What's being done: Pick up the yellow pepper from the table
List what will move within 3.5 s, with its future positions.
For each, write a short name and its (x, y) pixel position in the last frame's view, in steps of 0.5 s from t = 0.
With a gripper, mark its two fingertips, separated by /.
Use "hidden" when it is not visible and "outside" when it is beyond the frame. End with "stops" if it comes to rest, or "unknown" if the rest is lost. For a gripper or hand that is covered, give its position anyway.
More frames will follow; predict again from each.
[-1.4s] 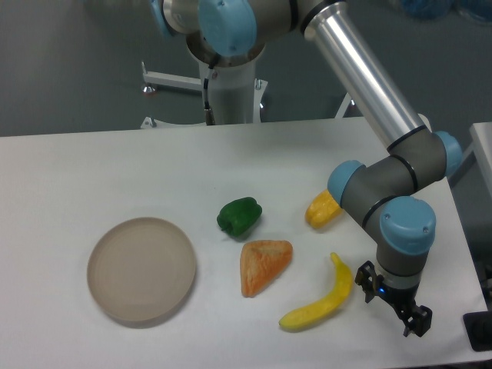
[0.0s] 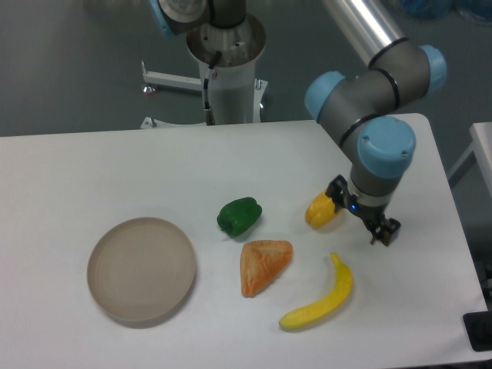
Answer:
yellow pepper: (325, 208) (325, 208) (325, 208) (325, 208) (323, 209) (323, 208) (325, 217) (326, 241)
gripper: (373, 239)/(339, 211) (351, 211)/(321, 183) (348, 210)/(319, 183) (345, 210)/(317, 184) (341, 209)/(313, 183) (335, 205)/(319, 189) (342, 209)/(330, 198) (343, 241)/(329, 230)

